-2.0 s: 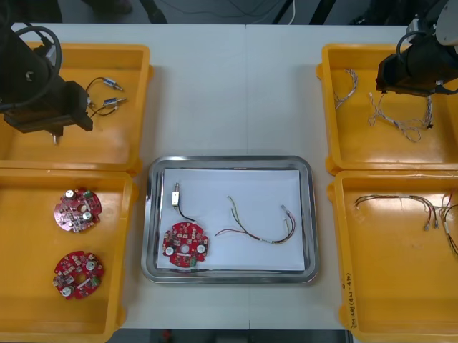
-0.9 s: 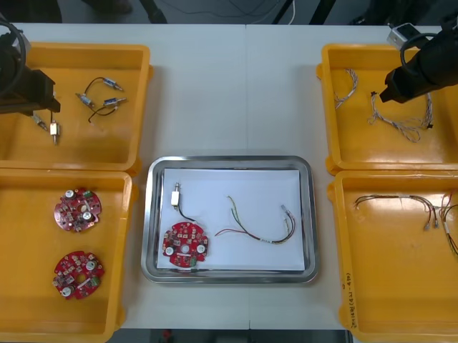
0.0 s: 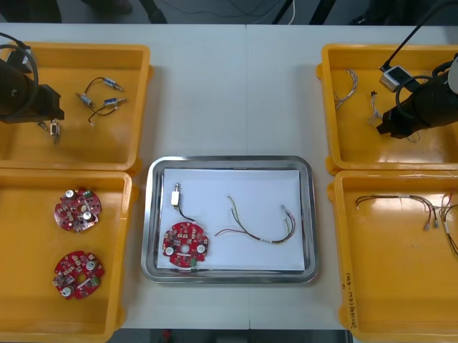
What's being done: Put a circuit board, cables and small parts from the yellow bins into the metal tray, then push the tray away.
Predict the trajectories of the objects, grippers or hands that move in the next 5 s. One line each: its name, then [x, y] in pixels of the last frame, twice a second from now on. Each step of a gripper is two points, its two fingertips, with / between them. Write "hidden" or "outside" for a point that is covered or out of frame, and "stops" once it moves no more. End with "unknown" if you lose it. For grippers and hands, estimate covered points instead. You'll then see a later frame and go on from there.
white twisted cable: [396, 122] [396, 122] [395, 122] [395, 122] [395, 122] [397, 123] [410, 117] [435, 104] [428, 84] [388, 83] [323, 126]
robot's left gripper: [62, 118]/[41, 120] [63, 122]/[41, 124] [67, 122]/[45, 124] [70, 125]/[49, 127] [73, 123]/[52, 125] [73, 122]/[53, 124] [73, 124]/[53, 126] [71, 128]/[56, 129] [67, 129]/[61, 129] [68, 133]/[62, 134] [54, 125]/[48, 125]
robot's right gripper: [379, 130]/[394, 120] [377, 126]/[393, 116] [378, 128]/[394, 118] [378, 126]/[394, 116] [381, 121]/[385, 119] [383, 122]/[383, 122] [397, 114]/[397, 114] [429, 102]/[429, 101] [434, 73]/[434, 73] [377, 75]/[378, 75] [312, 129]/[312, 128]

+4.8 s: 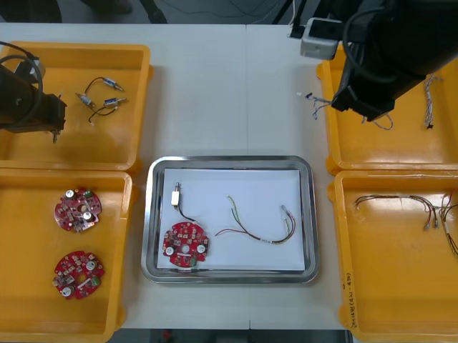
white twisted cable: [346, 109] [289, 152] [281, 167] [272, 183] [263, 199] stops
small brass-toned solenoid with black lead: [57, 125] [41, 119] [52, 112] [63, 106] [74, 100] [78, 102] [82, 104] [85, 106] [92, 109] [130, 131] [162, 152]
robot's left gripper: [62, 128]/[56, 129] [45, 122]/[38, 122] [40, 118]/[33, 118] [64, 111]/[56, 111] [78, 106]/[70, 106] [85, 109]/[77, 110] [86, 110]/[79, 111] [88, 111]/[80, 112] [96, 114]/[89, 116] [133, 137]/[125, 138] [168, 156]/[161, 157]
robot's right gripper: [336, 106]/[336, 106] [276, 150]/[276, 150] [255, 191]/[255, 191] [253, 192]/[253, 192] [252, 196]/[252, 196] [257, 197]/[257, 196] [257, 206]/[259, 184] [280, 181]/[291, 160] [295, 125]/[318, 114] [389, 116]/[417, 117] [443, 154]/outside

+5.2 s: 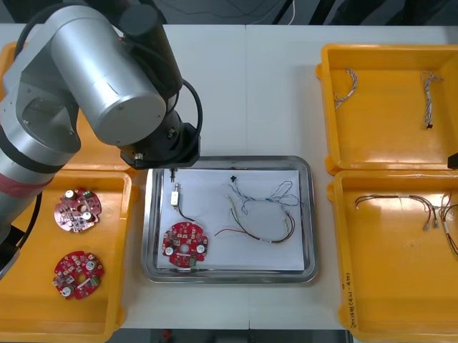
small brass-toned solenoid with black lead: [172, 161] hidden hidden hidden hidden hidden [197, 190] stops
robot's left gripper: [179, 163]/[171, 164] [200, 180]/[193, 179] [202, 191]/[195, 191] [202, 194]/[196, 194] [211, 195]/[189, 194] [211, 191]/[189, 191] [203, 169]/[177, 172] [173, 140]/[146, 147] [120, 115]/[93, 119] [73, 119]/[46, 123] [38, 137]/[10, 139]
robot's right gripper: [449, 165]/outside [452, 174]/outside [451, 173]/outside [448, 171]/outside [449, 171]/outside [449, 171]/outside [448, 171]/outside [428, 165]/[454, 165] [364, 157]/[387, 148] [300, 170]/[320, 156] [263, 193]/[278, 171]

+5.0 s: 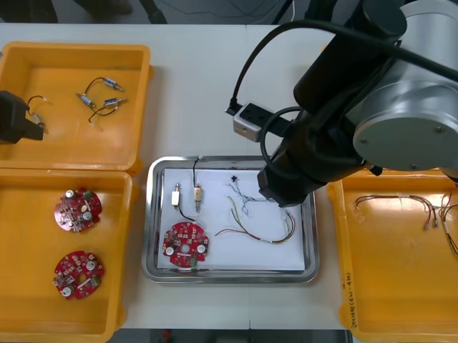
robot's left gripper: [38, 137]/[10, 139] [21, 157]/outside [14, 172]/outside stops
robot's right gripper: [263, 193]/[278, 171] [238, 221]/[248, 196] [228, 240]/[232, 214] [233, 261]/[231, 235] [235, 272]/[232, 245] [232, 287]/[230, 260] [233, 290]/[232, 263] [228, 293]/[228, 267] [229, 291]/[229, 265] [228, 292]/[229, 267] [226, 281]/[226, 272]

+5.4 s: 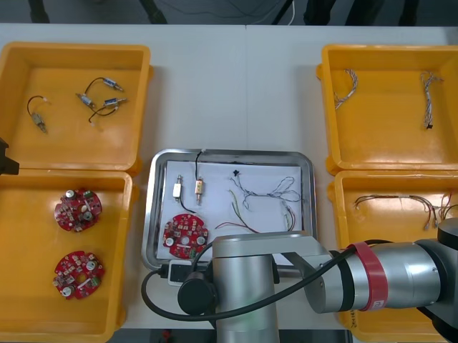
white twisted cable: [266, 191] [262, 179] [260, 158] [260, 140] [262, 125] [263, 110] [261, 96] [257, 85] [252, 74] [255, 70] [258, 65]
small brass-toned solenoid with black lead: [198, 183] [195, 174] [195, 154] [196, 136] [199, 119] [201, 102] [201, 88] [197, 76] [193, 66] [196, 61] [199, 56]
metal tray with white liner: [229, 213] [228, 200] [228, 179] [229, 159] [229, 142] [230, 124] [228, 108] [224, 96] [219, 85] [222, 81] [225, 76]
round red circuit board: [185, 236] [185, 227] [185, 204] [186, 184] [188, 165] [190, 147] [189, 130] [185, 117] [180, 105] [183, 100] [186, 95]
small silver solenoid with black lead: [179, 193] [176, 185] [177, 165] [178, 146] [181, 129] [184, 111] [184, 96] [181, 84] [177, 73] [179, 68] [182, 64]
multicoloured wire harness: [259, 221] [257, 208] [255, 186] [255, 167] [256, 151] [257, 134] [255, 118] [250, 107] [245, 95] [247, 91] [250, 87]
robot's right gripper: [225, 275]/[226, 266] [226, 261]/[226, 253] [228, 237]/[228, 230] [225, 210]/[225, 204] [224, 190]/[224, 184] [227, 174]/[227, 169] [221, 157]/[222, 152] [219, 145]/[219, 140] [210, 131]/[210, 126] [210, 126]/[211, 121] [216, 118]/[216, 113]

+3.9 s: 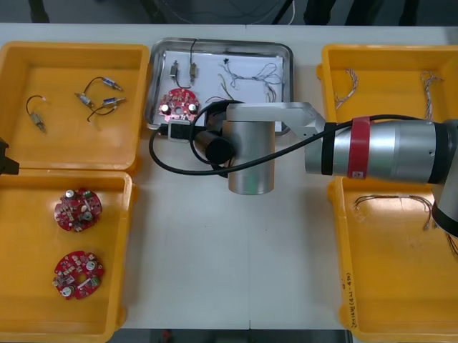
white twisted cable: [251, 75] [254, 71] [257, 66] [260, 63] hidden hidden hidden hidden hidden [260, 63] [260, 63]
small brass-toned solenoid with black lead: [192, 66] [196, 62] [199, 57] [201, 53] stops
metal tray with white liner: [219, 86] [222, 81] [224, 77] [226, 74] stops
round red circuit board: [180, 106] [182, 101] [185, 96] [188, 92] stops
small silver solenoid with black lead: [176, 74] [179, 69] [182, 64] [184, 61] stops
multicoloured wire harness: [244, 96] [247, 92] [249, 88] [251, 84] hidden hidden hidden hidden hidden [251, 84] [251, 84]
robot's right gripper: [210, 132]/[211, 127] [210, 127]/[210, 122] [214, 119]/[214, 114] [216, 118]/[217, 112] [213, 123]/[216, 102] [205, 135]/[211, 112] [248, 153]/[262, 129] [305, 142]/[330, 133] [378, 157]/[403, 157] [416, 173]/[443, 177] [430, 192]/[457, 195]

